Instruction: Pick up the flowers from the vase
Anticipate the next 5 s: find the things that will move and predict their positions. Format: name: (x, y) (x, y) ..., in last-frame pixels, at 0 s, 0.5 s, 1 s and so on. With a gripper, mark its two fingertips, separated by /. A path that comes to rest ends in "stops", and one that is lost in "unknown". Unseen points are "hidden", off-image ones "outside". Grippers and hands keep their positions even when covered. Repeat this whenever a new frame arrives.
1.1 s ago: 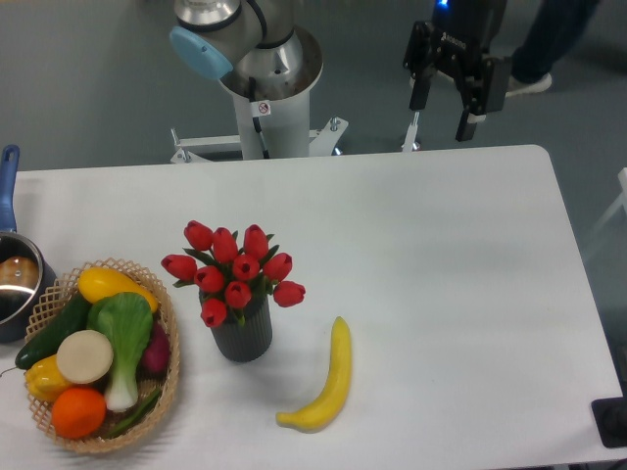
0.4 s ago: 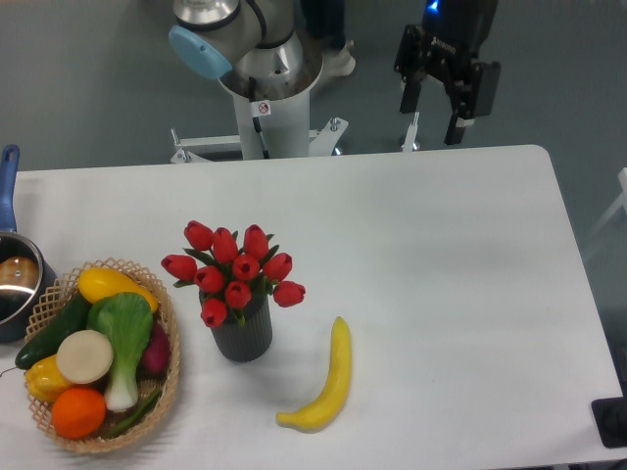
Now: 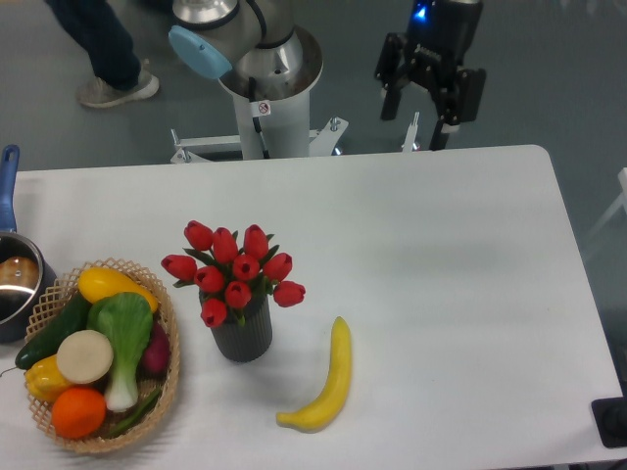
gripper: (435, 147)/(389, 119) (416, 168)/(359, 145) (333, 190)/(283, 159) (312, 223)/(262, 185) (295, 263)/(250, 222) (290, 286)/(247, 245) (275, 294)/(234, 252) (265, 299)/(226, 256) (252, 302)/(214, 257) (245, 304)/(217, 272) (240, 301)/(219, 277)

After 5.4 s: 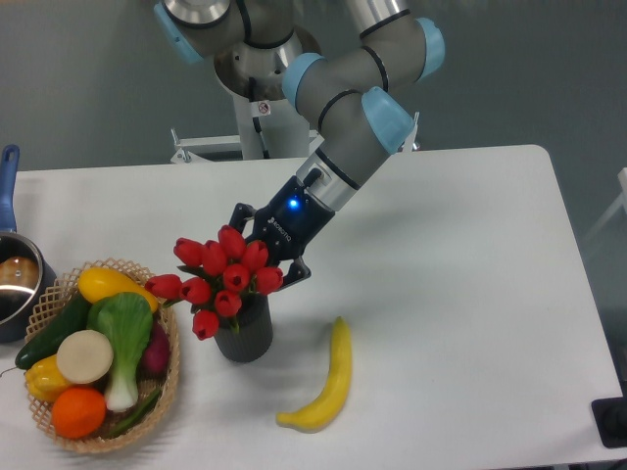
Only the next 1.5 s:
red tulip bouquet: (219, 280) (218, 275) (224, 247) (245, 218)
gripper: (238, 298)/(220, 277) (235, 293)/(218, 274) (238, 269)/(218, 249) (250, 247)/(226, 225)

